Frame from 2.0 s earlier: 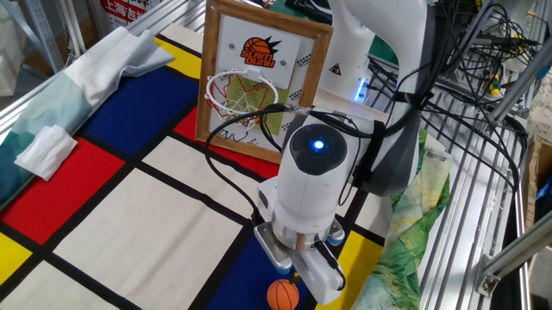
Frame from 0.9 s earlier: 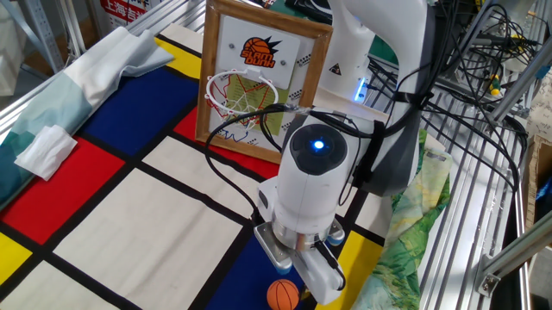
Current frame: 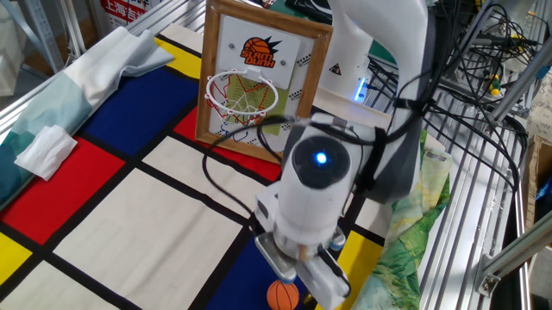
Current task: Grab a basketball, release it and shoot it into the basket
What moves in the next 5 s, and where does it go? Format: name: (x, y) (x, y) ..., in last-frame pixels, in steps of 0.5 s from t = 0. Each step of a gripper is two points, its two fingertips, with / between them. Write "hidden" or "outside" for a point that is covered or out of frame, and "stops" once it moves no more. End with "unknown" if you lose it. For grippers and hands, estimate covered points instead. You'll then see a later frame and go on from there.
small orange basketball: (283, 295) (283, 295) hidden (283, 295) (283, 295) (283, 295) (285, 298) (285, 298) (285, 296) (281, 287) (274, 270)
gripper: (277, 258)/(302, 295) (278, 277)/outside (269, 284)/outside (271, 284)/outside (273, 282)/outside (272, 282)/outside (272, 282)/outside (272, 282)/outside (276, 284)/(292, 305) (270, 270)/(288, 291) (265, 257)/(283, 277)

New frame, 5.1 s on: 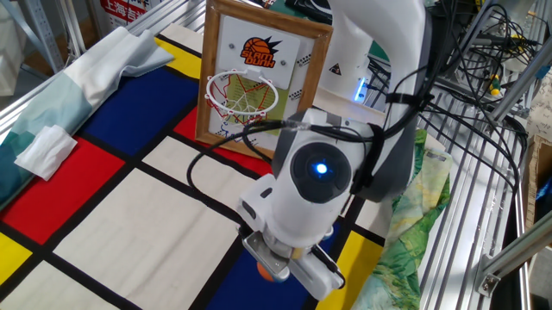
small orange basketball: (273, 267) (272, 264) (271, 263) (271, 263) (270, 263) (271, 255) (259, 218) (248, 182) (248, 165) (249, 155) (249, 155)
gripper: (265, 256)/(282, 276) (264, 252)/(282, 272) (264, 251)/(282, 272) (263, 250)/(278, 272) (263, 250)/(278, 273) (264, 242)/(279, 264) (258, 211)/(275, 233) (242, 175)/(260, 196) (241, 148)/(258, 166) stops

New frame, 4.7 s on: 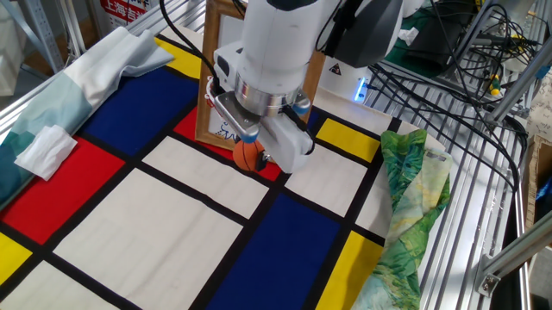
small orange basketball: (249, 155) (248, 155) (242, 126) (235, 96) (232, 77) (233, 73) (234, 70) (235, 75) (235, 78) (223, 132) (210, 186)
gripper: (242, 146)/(259, 166) (244, 146)/(256, 167) (245, 129)/(259, 150) (238, 100)/(252, 119) (222, 64)/(239, 80) (225, 59)/(243, 74) (227, 67)/(245, 81) (228, 75)/(246, 89) (228, 75)/(246, 90) (228, 75)/(246, 90) (221, 69)/(251, 94)

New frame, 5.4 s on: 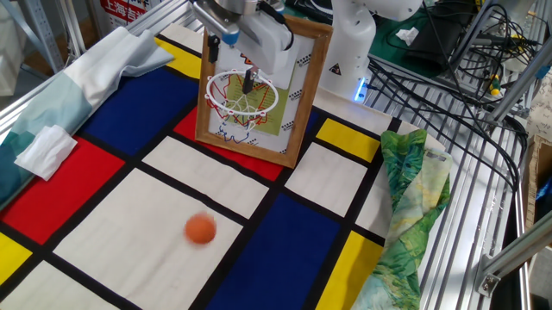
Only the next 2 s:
gripper: (217, 65)/(246, 91) (210, 66)/(241, 93) (201, 68)/(236, 93) (176, 73)/(217, 96) (176, 72)/(215, 96)

